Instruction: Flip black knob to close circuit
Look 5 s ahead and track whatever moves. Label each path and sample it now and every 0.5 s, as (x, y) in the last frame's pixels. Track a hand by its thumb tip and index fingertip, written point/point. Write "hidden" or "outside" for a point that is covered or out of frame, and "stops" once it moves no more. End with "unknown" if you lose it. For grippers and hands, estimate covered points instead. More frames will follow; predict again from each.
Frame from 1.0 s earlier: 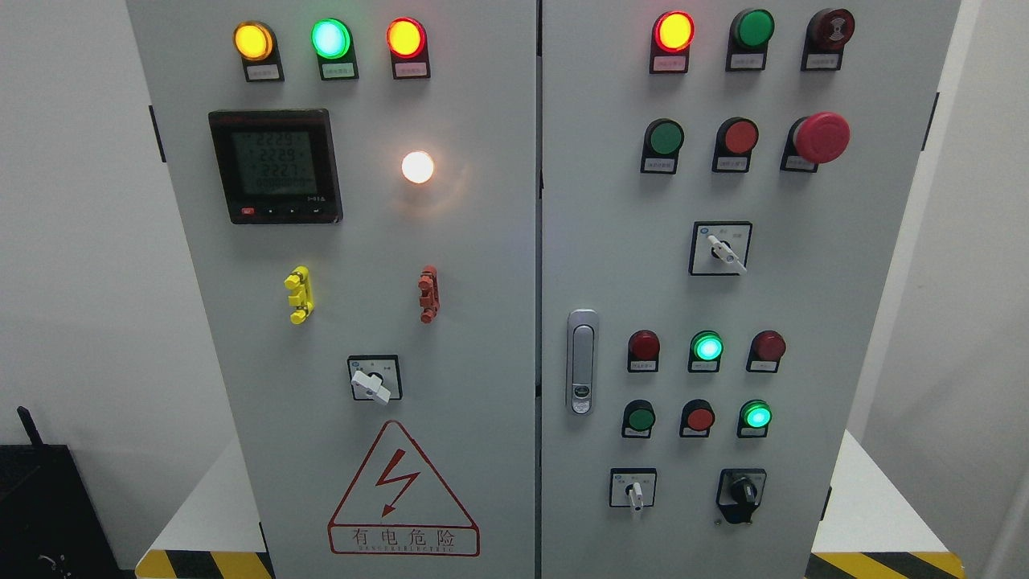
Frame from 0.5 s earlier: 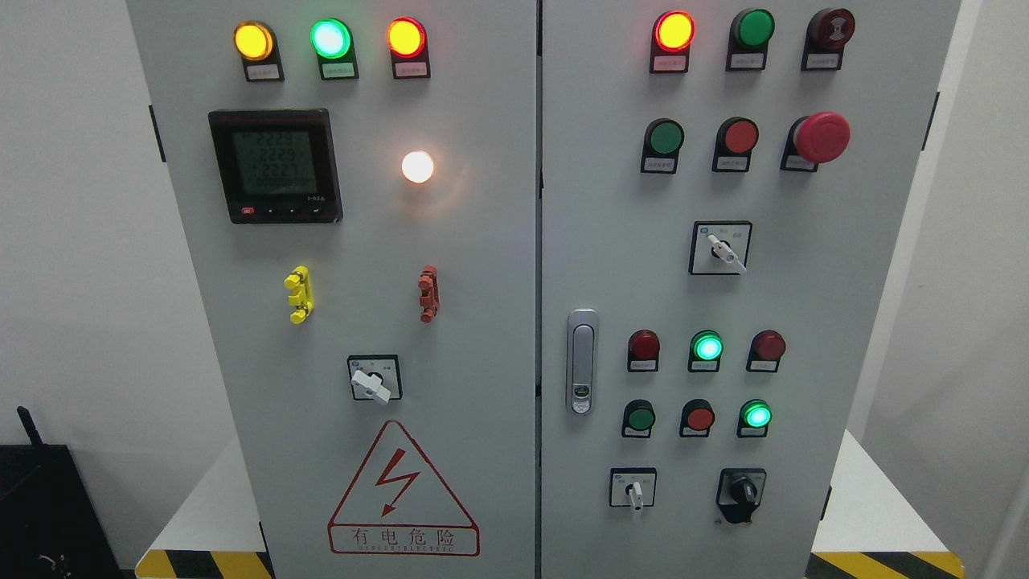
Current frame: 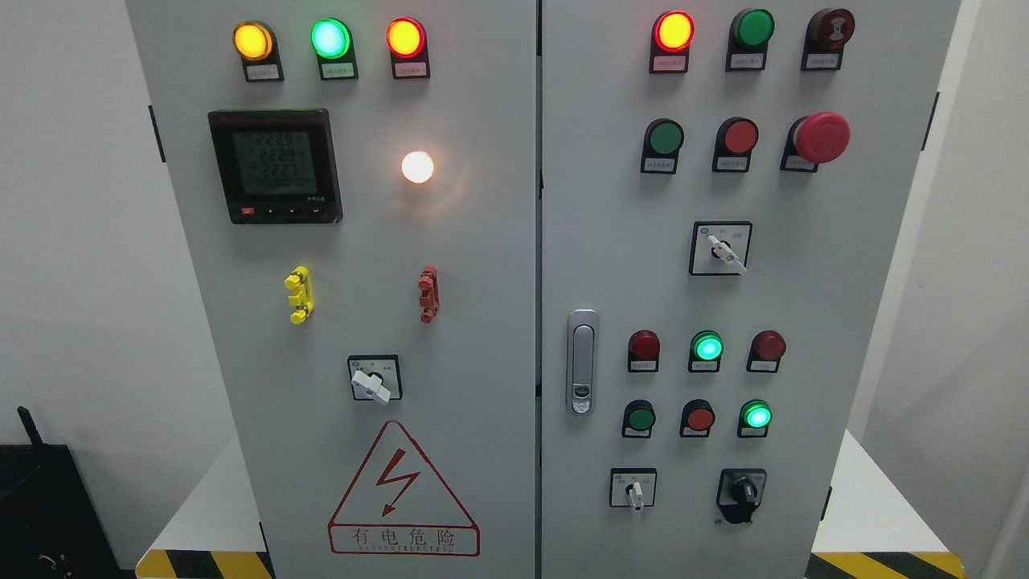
grey robot hand: outside outside outside outside outside (740, 577)/(796, 565) (727, 555)/(788, 541) (722, 535)/(786, 524) (724, 522)/(789, 515) (728, 519)/(793, 512) (732, 516)/(797, 508)

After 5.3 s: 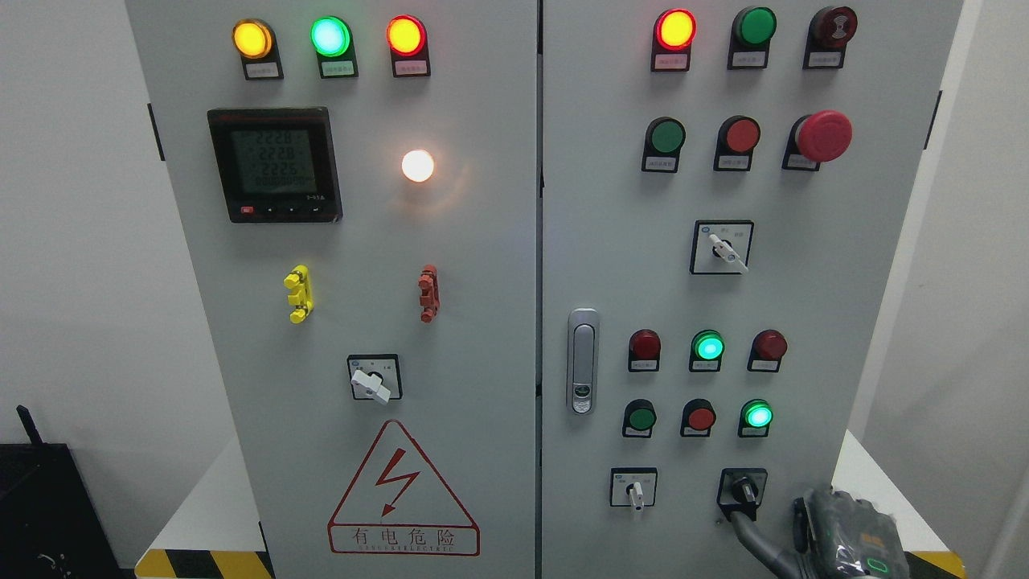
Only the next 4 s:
grey robot hand: (735, 515)/(799, 507) (739, 513)/(802, 507) (742, 513)/(805, 507) (745, 518)/(808, 512) (733, 533)/(796, 529) outside outside outside outside

